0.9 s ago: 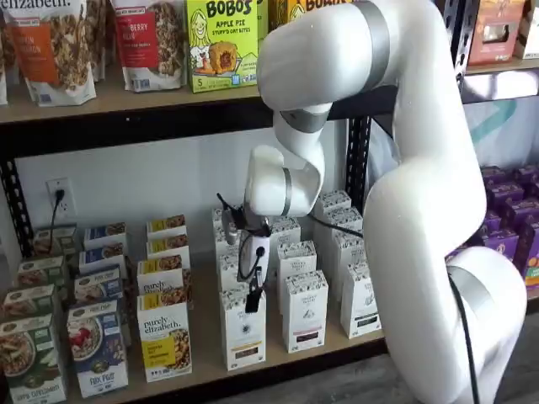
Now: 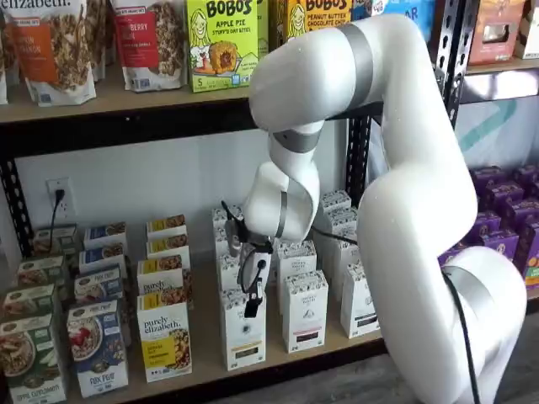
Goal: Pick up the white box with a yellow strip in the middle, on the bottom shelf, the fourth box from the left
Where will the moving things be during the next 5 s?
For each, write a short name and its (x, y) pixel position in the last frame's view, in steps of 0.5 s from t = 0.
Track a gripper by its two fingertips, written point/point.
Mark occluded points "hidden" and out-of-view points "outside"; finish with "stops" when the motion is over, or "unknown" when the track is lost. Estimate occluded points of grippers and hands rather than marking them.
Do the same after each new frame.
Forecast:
gripper: (251, 313)/(244, 284) (252, 309)/(245, 281) (251, 311)/(245, 284) (248, 313)/(241, 286) (247, 316)/(241, 289) (248, 316)/(241, 289) (250, 310)/(243, 283) (246, 315)/(240, 288) (247, 316)/(241, 289) (247, 318)/(240, 291) (246, 317)/(241, 296)

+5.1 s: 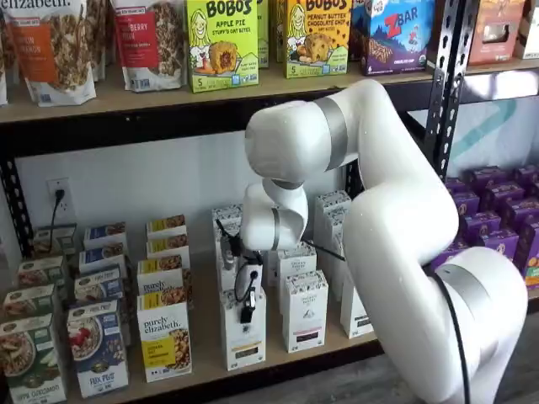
white box with yellow strip: (243, 329) (243, 329) (243, 329) (246, 330) (249, 336) (252, 342) (254, 348) (265, 349) (279, 343) (290, 335) (293, 331)
gripper: (246, 318)/(241, 296) (246, 316)/(241, 295) (245, 314)/(241, 297) (248, 315)/(244, 298) (252, 321)/(248, 303) (254, 329)/(249, 312) (258, 334)/(253, 316) (270, 336)/(264, 317) (288, 325)/(281, 306) (298, 315)/(291, 296) (301, 306)/(293, 287)

